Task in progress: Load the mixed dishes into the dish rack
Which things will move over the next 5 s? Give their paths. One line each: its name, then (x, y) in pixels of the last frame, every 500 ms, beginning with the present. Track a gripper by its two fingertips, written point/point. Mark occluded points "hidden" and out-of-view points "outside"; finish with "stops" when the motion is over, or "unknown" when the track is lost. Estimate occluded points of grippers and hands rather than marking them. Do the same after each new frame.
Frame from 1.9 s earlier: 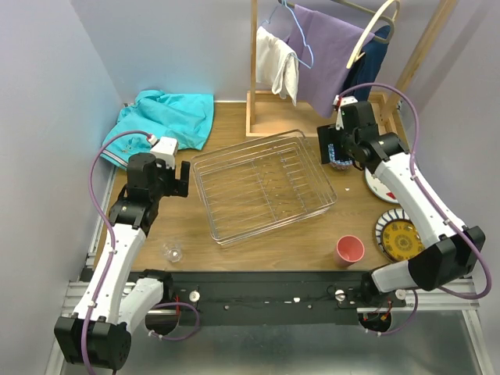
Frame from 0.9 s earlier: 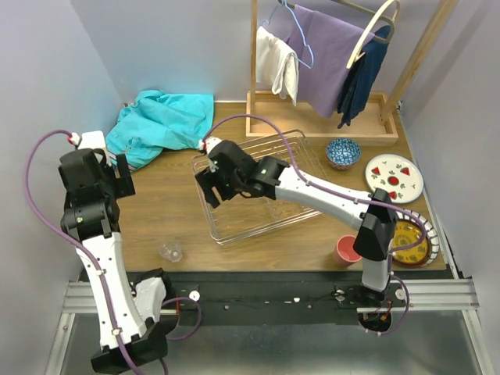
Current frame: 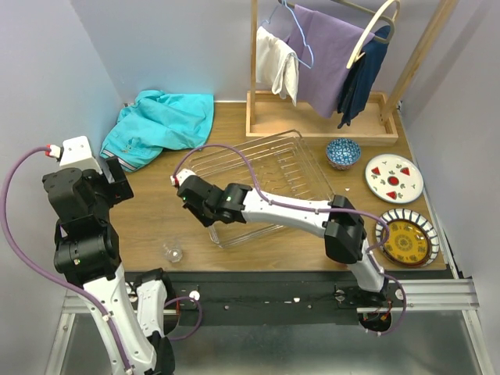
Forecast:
wire dish rack: (262, 187) (246, 188) (259, 192) (265, 193) (263, 191) stops
small clear glass: (172, 252) (172, 252) (172, 252) (172, 252) (172, 252) (172, 252) (172, 252) (172, 252) (177, 246) (166, 201) (173, 153)
robot's left gripper: (81, 186)/(117, 176) (90, 176)/(126, 171) (123, 163)/(154, 169) (147, 167)/(173, 180) (152, 163)/(176, 175) (145, 179)/(162, 201) (154, 218)/(160, 233) (169, 234)/(175, 246) (171, 234)/(172, 235) (163, 194)/(163, 194) (164, 155)/(164, 155)
robot's right gripper: (202, 217)/(203, 216) (230, 252)/(230, 252) (267, 248)/(267, 248) (287, 250)/(287, 250) (287, 243)/(287, 243) (272, 240)/(273, 217) (241, 169)/(260, 149) (234, 155)/(253, 146) (235, 161)/(253, 151) (221, 136)/(238, 133) (223, 128)/(231, 142)

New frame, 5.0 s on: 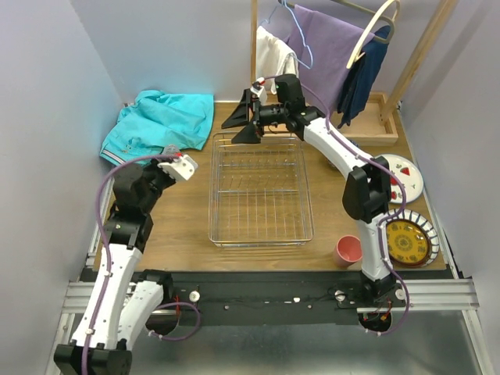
small clear glass: (171, 154) (198, 145) (215, 145) (221, 145) (224, 146) (226, 148) (238, 145) (235, 140) (230, 146) (232, 151) (233, 152)
robot's left gripper: (164, 155)/(164, 155) (195, 145)/(195, 145) (211, 146)/(211, 146) (216, 146)/(216, 146) (221, 147)/(221, 147) (214, 141)/(225, 162) (162, 137)/(189, 155) (151, 149)/(178, 164) (149, 155)/(177, 169) stops
robot's right gripper: (223, 128)/(231, 142) (219, 130)/(228, 146) (216, 129)/(225, 146) (217, 132)/(223, 144) (217, 134)/(223, 144) (218, 134)/(223, 141) (230, 140)/(238, 137) (225, 135)/(233, 127) (218, 143)/(226, 133) (221, 144)/(229, 135) (221, 152)/(231, 140)

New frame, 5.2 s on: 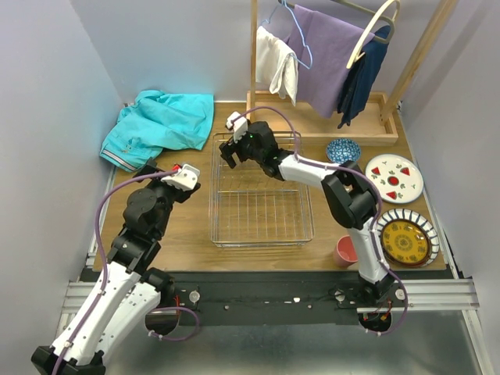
pink cup: (348, 251) (348, 251) (348, 251) (348, 251) (348, 252) (344, 243) (330, 185) (287, 157) (258, 148) (251, 146) (244, 145)
robot's left gripper: (153, 158)/(180, 171) (167, 150)/(193, 165) (183, 149)/(207, 166) (192, 142)/(213, 160) (191, 146)/(212, 164) (192, 146)/(213, 164) (226, 143)/(247, 152) (231, 149)/(237, 135) (232, 141)/(235, 123) stops
robot's right gripper: (221, 156)/(237, 140) (245, 139)/(264, 121) (313, 199)/(328, 185) (347, 234)/(351, 214) (347, 253)/(346, 236) (346, 239)/(346, 239) (335, 167)/(335, 167) (299, 146)/(299, 146) (270, 142)/(270, 142) (261, 143)/(261, 143) (254, 142)/(254, 142)

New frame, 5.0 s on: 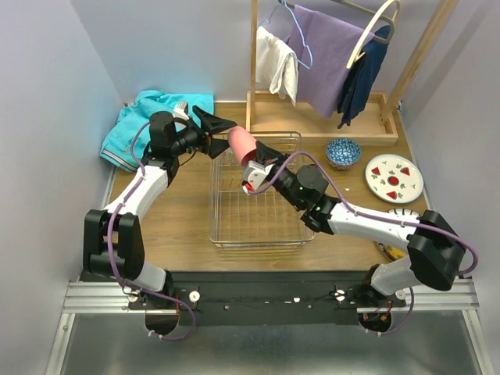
pink cup: (244, 145) (241, 142) (247, 133) (252, 129) (255, 132) (256, 140) (256, 147) (258, 150) stops
robot's left gripper: (233, 140)/(235, 123) (234, 139)/(236, 125) (234, 117)/(239, 109) (248, 116)/(260, 120) (250, 117)/(262, 125) (252, 124)/(264, 132) (252, 130)/(263, 139) (249, 138)/(260, 148) (247, 126)/(262, 139) (236, 109)/(250, 119) (221, 157)/(221, 157)
robot's right gripper: (254, 142)/(254, 142) (251, 139)/(251, 139) (271, 158)/(288, 133) (299, 171)/(320, 150) (315, 171)/(338, 153) (316, 167)/(338, 149) (313, 167)/(334, 149) (313, 167)/(334, 149) (315, 165)/(336, 147) (305, 149)/(305, 149) (280, 138)/(280, 138)

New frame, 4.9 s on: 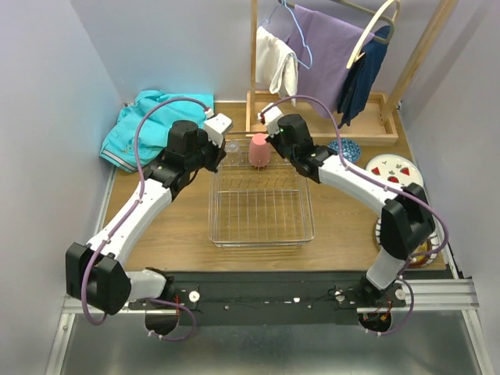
robot's left gripper: (225, 153)/(225, 153) (194, 160)/(194, 160) (188, 163)/(188, 163) (189, 162)/(189, 162) (191, 160)/(191, 160) (192, 155)/(199, 157) (200, 153)/(213, 159) stops
robot's right gripper: (281, 138)/(281, 138) (276, 137)/(276, 137) (267, 137)/(267, 137) (262, 141)/(262, 141) (272, 150)/(272, 150) (296, 133)/(296, 133) (341, 159)/(357, 151) (347, 166)/(354, 154) (345, 167)/(348, 157) (345, 167)/(347, 162) (347, 161)/(347, 161)

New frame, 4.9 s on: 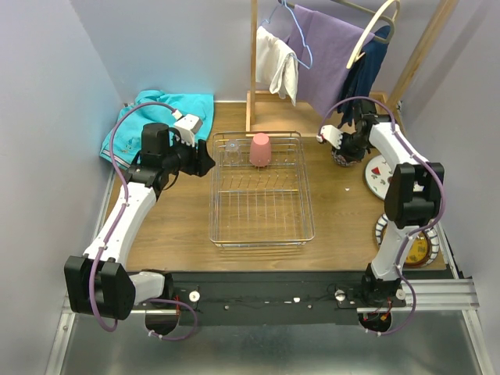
patterned bowl, blue inside and red-white outside: (346, 148) (349, 141) (331, 148) (284, 173) (249, 197) (240, 191) (237, 209) (247, 219) (261, 223) (267, 223) (267, 223)
robot's left gripper: (201, 157)/(214, 162) (202, 156)/(214, 161) (202, 154)/(214, 159) (188, 154)/(204, 157) (190, 162)/(202, 165) (189, 168)/(202, 170) (187, 172)/(200, 175) (188, 173)/(201, 176) (190, 174)/(203, 177) (190, 174)/(204, 178) (180, 173)/(195, 177)
robot's right gripper: (347, 161)/(347, 161) (349, 159)/(349, 159) (337, 158)/(337, 158) (288, 164)/(288, 164) (254, 196)/(254, 196) (245, 189)/(245, 189) (241, 204)/(241, 204) (254, 222)/(261, 223) (264, 212)/(274, 210) (268, 214)/(279, 200) (279, 200)/(289, 181)

